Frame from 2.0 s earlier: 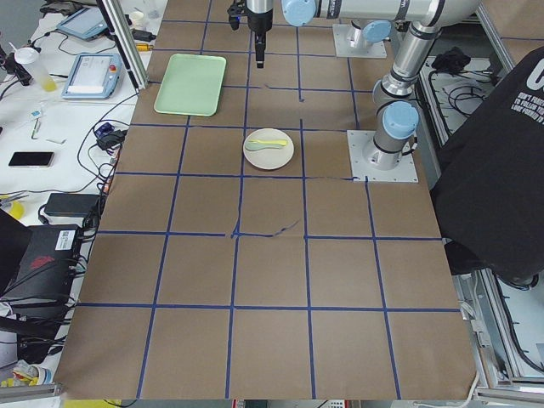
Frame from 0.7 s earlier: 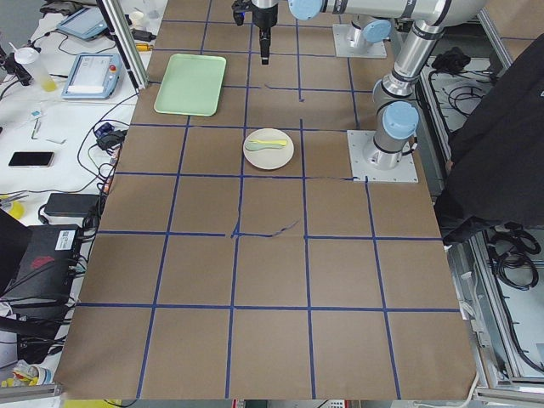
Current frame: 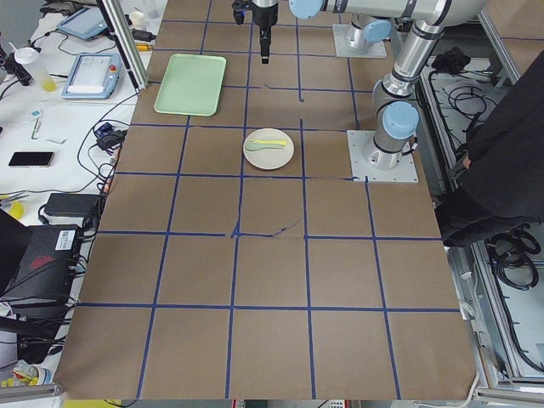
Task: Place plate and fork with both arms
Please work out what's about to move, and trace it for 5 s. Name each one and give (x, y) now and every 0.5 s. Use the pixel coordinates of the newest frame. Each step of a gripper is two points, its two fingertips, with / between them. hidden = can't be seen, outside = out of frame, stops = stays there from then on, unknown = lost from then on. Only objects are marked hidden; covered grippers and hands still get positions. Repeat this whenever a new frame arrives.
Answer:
white round plate: (269, 149) (269, 149) (269, 149) (269, 149) (269, 149) (269, 149) (258, 141) (243, 130) (224, 110) (204, 91) (193, 81)
robot's left gripper: (265, 64)/(265, 47) (265, 68)/(265, 51) (263, 108)/(263, 90) (268, 155)/(268, 137) (269, 173)/(270, 156) (268, 172)/(268, 165) (263, 166)/(263, 163) (246, 147)/(246, 145) (221, 126)/(221, 124) (199, 108)/(199, 107) (190, 95)/(190, 94)

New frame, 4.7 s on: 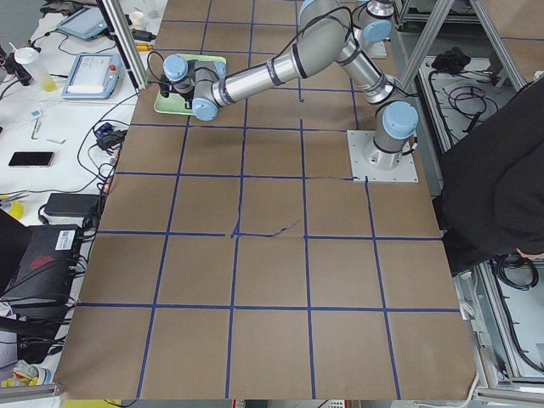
robot's left gripper: (193, 100)/(193, 99) (190, 95)/(190, 93) (190, 96)/(190, 92) (193, 102)/(194, 83) (228, 103)/(228, 85) (261, 77)/(261, 59) (268, 67)/(267, 50) (267, 68)/(267, 51) stops
robot's right gripper: outside (265, 1)/outside (264, 0)/outside (264, 0)/outside (264, 0)/outside (264, 0)/outside (261, 1)/outside (231, 20)/(233, 7) (209, 53)/(211, 40) (199, 69)/(201, 58) (199, 74)/(200, 68)

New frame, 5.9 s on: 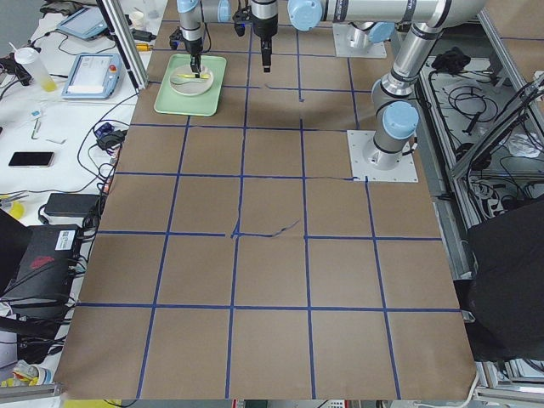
yellow plastic fork: (193, 76) (192, 75) (192, 74) (193, 75) (193, 76) (192, 75) (192, 74) (190, 68) (189, 58) (194, 62) (198, 65)
robot's right gripper: (199, 77)/(200, 72) (199, 76)/(200, 73) (199, 76)/(200, 73) (200, 75)/(200, 75) (200, 76)/(200, 74) (200, 78)/(201, 74) (200, 79)/(201, 76) (199, 75)/(200, 74) (197, 62)/(197, 61) (205, 63)/(205, 61) (206, 63)/(207, 56)

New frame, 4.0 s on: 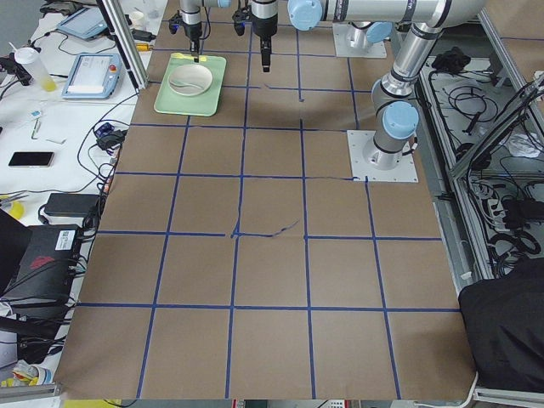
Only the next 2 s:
yellow plastic fork: (189, 57) (194, 62) (198, 65) stops
robot's right gripper: (198, 62)/(198, 60) (205, 63)/(205, 62) (207, 62)/(207, 54) (217, 35)/(218, 24) (245, 4)/outside

